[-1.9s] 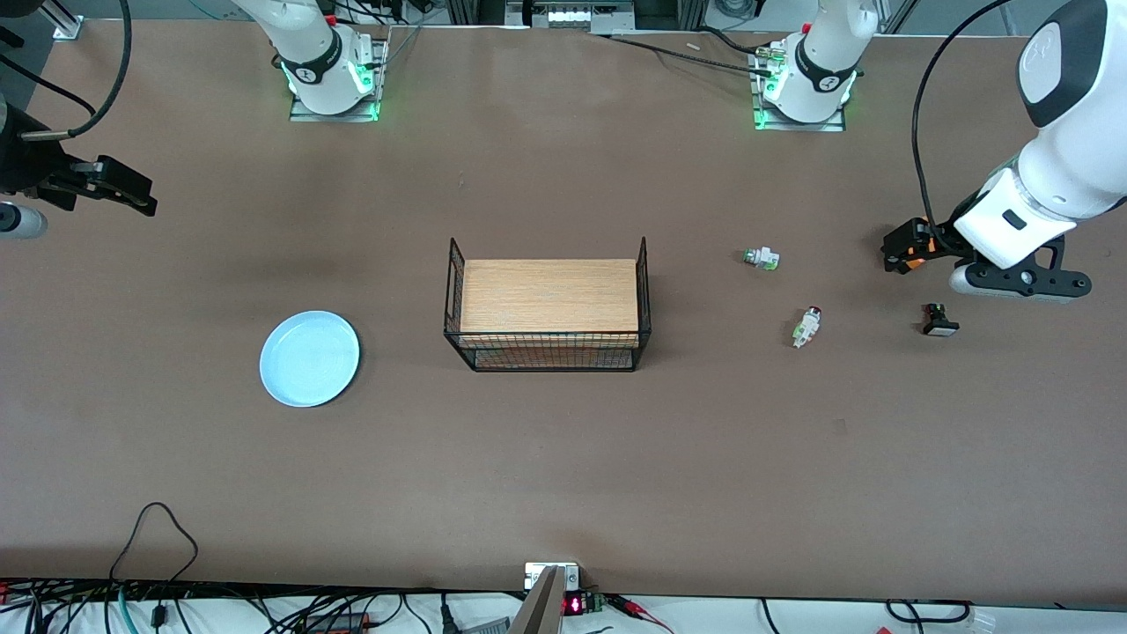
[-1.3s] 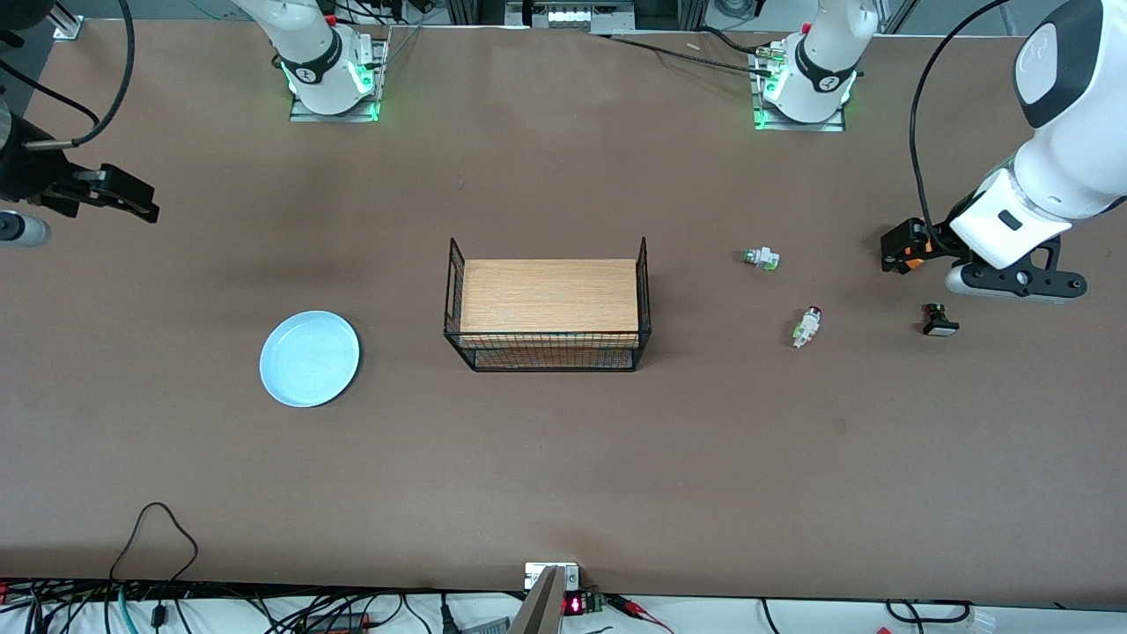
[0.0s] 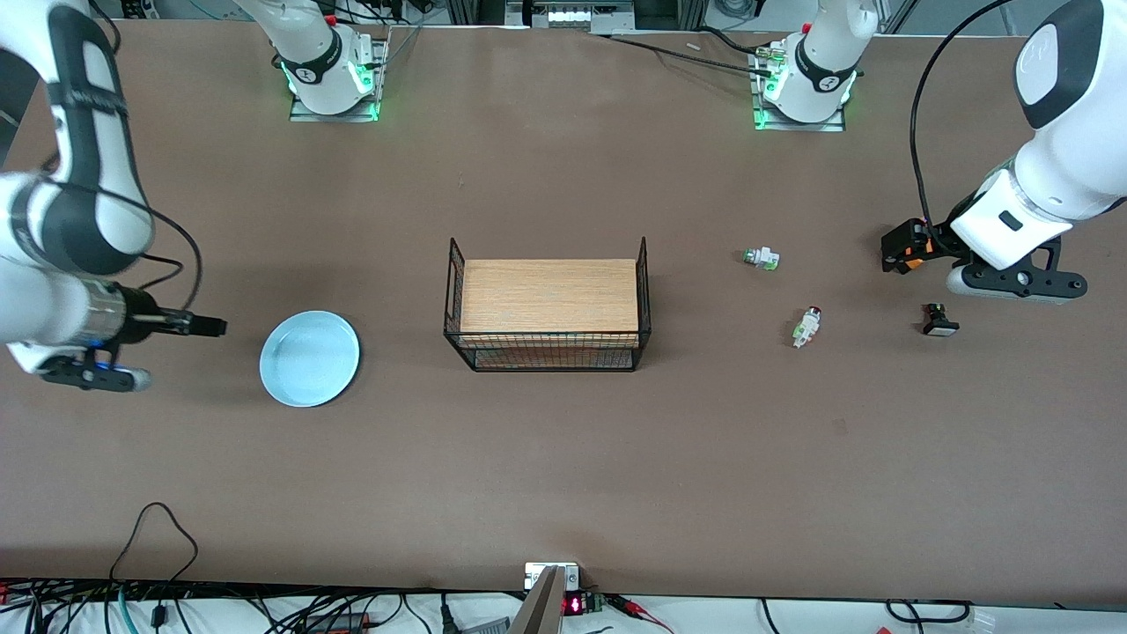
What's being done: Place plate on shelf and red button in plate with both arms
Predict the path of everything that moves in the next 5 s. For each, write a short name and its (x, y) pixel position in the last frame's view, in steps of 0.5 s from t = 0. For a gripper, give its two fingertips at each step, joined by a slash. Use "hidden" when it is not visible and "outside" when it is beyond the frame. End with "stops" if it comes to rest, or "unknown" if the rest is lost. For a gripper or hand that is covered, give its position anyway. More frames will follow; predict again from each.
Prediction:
light blue plate: (310, 358) (310, 358) (310, 358) (310, 358) (310, 358) (310, 358) (321, 361) (315, 357) (288, 332) (292, 300) (337, 259)
robot's right gripper: (169, 320)/(221, 328) (218, 357)/(264, 364) (243, 358)/(285, 367) (250, 370)/(290, 378) (253, 375)/(288, 378) (256, 370)/(284, 372) (275, 364)/(284, 364) (271, 350)/(273, 351) (235, 321)/(237, 321) (241, 277)/(242, 277) (287, 221)/(288, 222)

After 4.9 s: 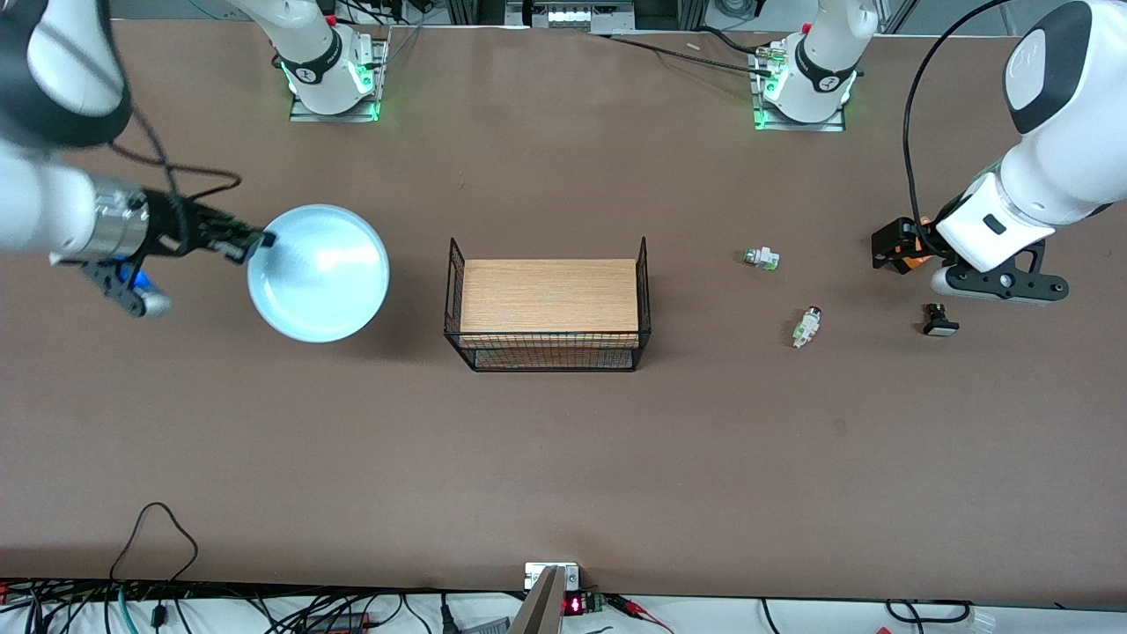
light blue plate: (319, 273) (389, 222) (467, 212) (504, 234) (540, 255) (556, 274) (559, 282) stops
robot's left gripper: (876, 262)/(941, 270) (876, 263)/(941, 270) (877, 263)/(942, 270) (877, 263)/(942, 270) (878, 264)/(942, 271) (877, 265)/(940, 273) (876, 265)/(940, 273) (884, 267)/(948, 273) (863, 279)/(923, 285) (823, 305)/(873, 315) (795, 325)/(835, 345)
robot's right gripper: (271, 236)/(273, 237) (337, 180)/(338, 181) (417, 180)/(419, 181) (486, 200)/(488, 201) (499, 225)/(500, 225) (511, 244)/(512, 245) (514, 255)/(516, 256) (514, 261)/(516, 262) (508, 264)/(518, 269) (499, 265)/(530, 282) (504, 264)/(545, 291)

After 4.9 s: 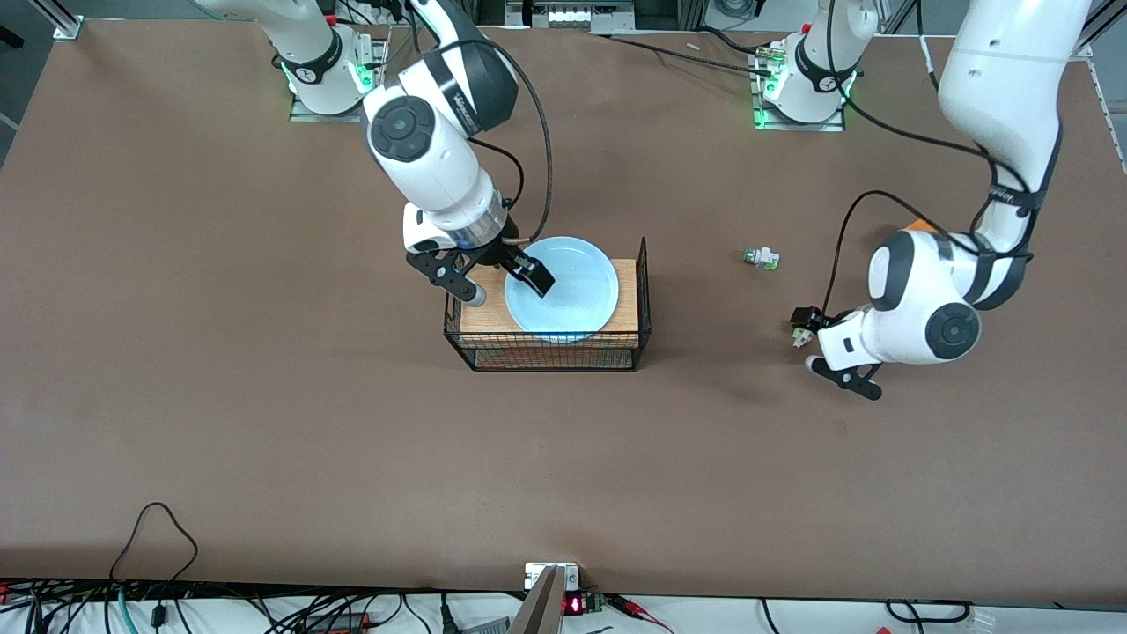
red button with white body: (806, 328) (806, 325) (805, 322) (796, 308) (716, 259) (605, 236) hidden (542, 284) stops
robot's left gripper: (797, 324)/(838, 344) (788, 319)/(823, 338) (797, 322)/(811, 330) (804, 305)/(820, 315) (713, 246)/(732, 253) (589, 226)/(609, 230) (541, 272)/(560, 274) (532, 279)/(571, 282) (571, 289)/(626, 289) (701, 274)/(765, 265) (848, 246)/(923, 252)
robot's right gripper: (501, 265)/(543, 291) (469, 249)/(508, 279) (332, 253)/(385, 268) (187, 285)/(255, 280) (86, 275)/(161, 273) (148, 268)/(213, 262) (142, 271)/(204, 270) (116, 263)/(185, 262) (121, 264)/(190, 262) (110, 248)/(181, 246) (109, 249)/(180, 247)

